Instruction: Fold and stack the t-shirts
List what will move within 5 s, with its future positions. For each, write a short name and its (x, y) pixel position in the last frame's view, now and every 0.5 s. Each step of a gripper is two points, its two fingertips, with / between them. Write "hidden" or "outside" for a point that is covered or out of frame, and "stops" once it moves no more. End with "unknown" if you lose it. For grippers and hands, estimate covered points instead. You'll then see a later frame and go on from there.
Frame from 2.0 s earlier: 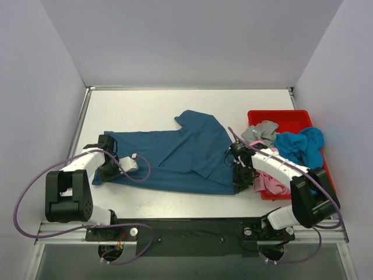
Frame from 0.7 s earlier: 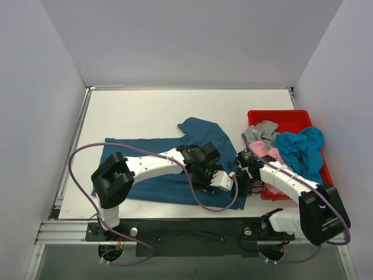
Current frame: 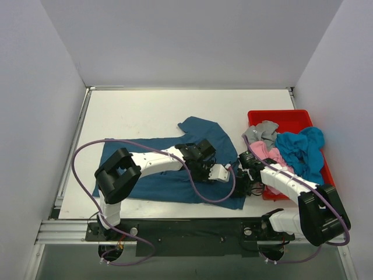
dark blue t-shirt: (180, 169) (180, 169) (180, 169) (180, 169) (180, 169) (180, 169) (180, 169) (179, 172) (176, 180) (174, 187) (165, 178)
robot's left gripper: (204, 177)/(203, 182) (206, 178)/(206, 178) (198, 166)/(198, 166) (188, 161)/(192, 166) (161, 131)/(170, 141) (101, 128)/(111, 135) (105, 136)/(114, 144) (111, 140)/(111, 140) (104, 155)/(104, 155) (103, 159)/(103, 159) (106, 132)/(106, 132)
robot's right gripper: (230, 196)/(232, 197) (230, 196)/(232, 197) (230, 196)/(232, 197) (231, 196)/(233, 197) (220, 130)/(233, 133) (215, 122)/(227, 125) (212, 126)/(214, 127) (216, 127)/(217, 128) (225, 169)/(227, 170) (228, 187)/(230, 187) (225, 174)/(227, 175)

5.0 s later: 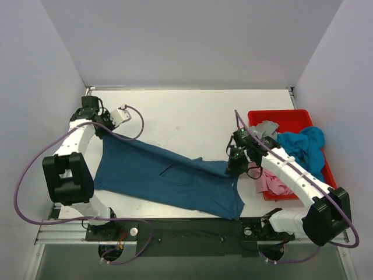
dark blue t-shirt: (165, 178) (171, 186) stops
robot's left gripper: (106, 132)/(106, 132) (106, 156)/(106, 156) (100, 147)/(102, 156) (108, 151)/(109, 155) (135, 153)/(135, 153) (133, 169)/(133, 169) (118, 180)/(118, 181) (115, 158)/(116, 159) (109, 168)/(109, 168) (109, 166)/(110, 166) (110, 154)/(111, 155)
robot's right gripper: (225, 174)/(227, 174) (224, 200)/(226, 201) (223, 197)/(233, 198) (223, 181)/(226, 181) (223, 192)/(225, 193) (223, 192)/(225, 192) (223, 192)/(225, 192) (186, 167)/(188, 166) (177, 189)/(178, 188) (183, 185)/(184, 184) (220, 187)/(222, 187)

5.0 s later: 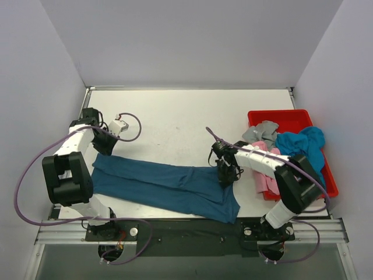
dark blue t-shirt: (168, 187) (170, 176) (171, 164) (175, 159) (180, 155) (185, 156) (189, 159) (190, 160) (193, 161) (193, 159) (195, 146)
robot's left gripper: (110, 153)/(111, 154) (113, 153)/(115, 155) (115, 160)/(117, 161) (120, 160)/(122, 162) (138, 178)/(140, 181) (159, 195)/(159, 199) (146, 190)/(143, 201) (155, 204)/(148, 215) (167, 213)/(158, 224) (165, 218)/(165, 218) (177, 176)/(177, 176)
robot's right gripper: (222, 187)/(224, 187) (218, 122)/(219, 122) (225, 138)/(227, 138) (221, 122)/(222, 123) (219, 104)/(222, 106) (209, 149)/(220, 151) (194, 202)/(205, 202) (198, 218)/(200, 219) (202, 219)/(210, 220) (203, 223)/(205, 223) (208, 179)/(209, 180)

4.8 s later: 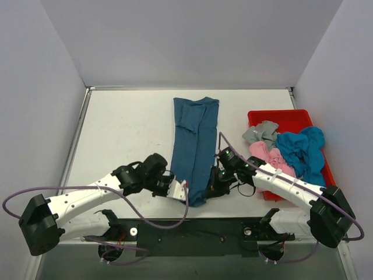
dark blue t-shirt: (195, 149) (197, 139) (198, 133) (199, 132) (199, 132) (199, 131) (199, 131) (199, 131) (201, 144) (200, 165) (195, 182)
robot's left gripper: (174, 191)/(174, 191) (180, 152)/(180, 152) (183, 136)/(183, 136) (181, 135)/(184, 139) (183, 128)/(184, 131) (182, 139)/(184, 142) (186, 149)/(186, 156) (188, 161)/(187, 171) (185, 169)/(185, 169) (169, 195)/(169, 195) (173, 169)/(173, 169)
robot's right gripper: (203, 197)/(205, 197) (212, 158)/(213, 159) (217, 141)/(218, 142) (217, 138)/(221, 141) (219, 138)/(221, 139) (216, 140)/(217, 141) (222, 156)/(232, 159) (221, 164)/(227, 166) (222, 169)/(224, 170) (217, 204)/(219, 204) (220, 175)/(223, 176)

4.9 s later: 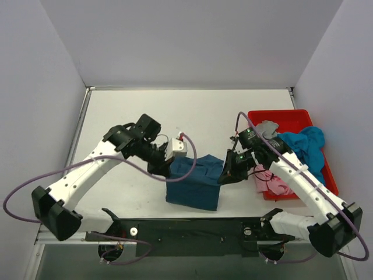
dark blue t-shirt: (195, 183) (197, 176) (199, 171) (199, 170) (199, 168) (199, 167) (199, 167) (199, 167) (201, 165) (210, 144) (219, 126)
robot's left gripper: (170, 176)/(170, 176) (178, 154)/(178, 154) (175, 149)/(177, 151) (182, 144)/(183, 146) (181, 148)/(182, 149) (186, 146)/(188, 148) (174, 183)/(176, 184) (171, 168)/(175, 173) (146, 155)/(152, 158) (139, 153)/(145, 156) (135, 153)/(142, 155)
robot's right gripper: (219, 183)/(221, 183) (220, 157)/(221, 159) (217, 149)/(223, 153) (215, 149)/(217, 149) (214, 152)/(216, 153) (213, 148)/(215, 149) (213, 184)/(215, 185) (216, 159)/(228, 160) (200, 171)/(202, 170) (218, 142)/(219, 141) (230, 125)/(232, 124)

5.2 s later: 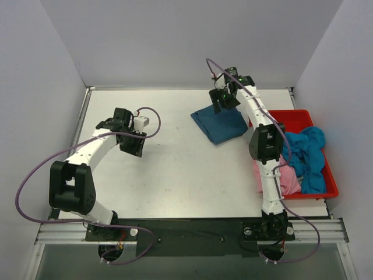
dark blue t-shirt: (220, 123) (221, 122) (221, 121) (240, 115) (259, 109) (276, 104) (276, 104) (279, 106) (283, 104) stops
red plastic bin: (290, 154) (290, 154) (290, 154) (292, 157) (294, 161) (295, 164) stops
gray t-shirt: (262, 134) (262, 134) (262, 134) (264, 136) (266, 138) stops
bright teal t-shirt: (304, 156) (304, 156) (304, 156) (306, 161) (308, 165) (310, 169) stops
robot's left gripper: (135, 153)/(142, 156) (133, 151)/(140, 153) (133, 151)/(139, 153) (131, 150)/(138, 152) (128, 148)/(135, 150) (128, 147)/(135, 149) (128, 146)/(135, 149) (127, 146)/(133, 148) stops
robot's right gripper: (216, 113)/(228, 108) (226, 105)/(241, 104) (230, 112)/(232, 113) (250, 102)/(252, 103) (268, 105)/(270, 105) (288, 111)/(292, 115) (286, 87)/(294, 93) (250, 104)/(257, 112) (253, 89)/(257, 99) (277, 82)/(279, 84) (291, 116)/(293, 117)

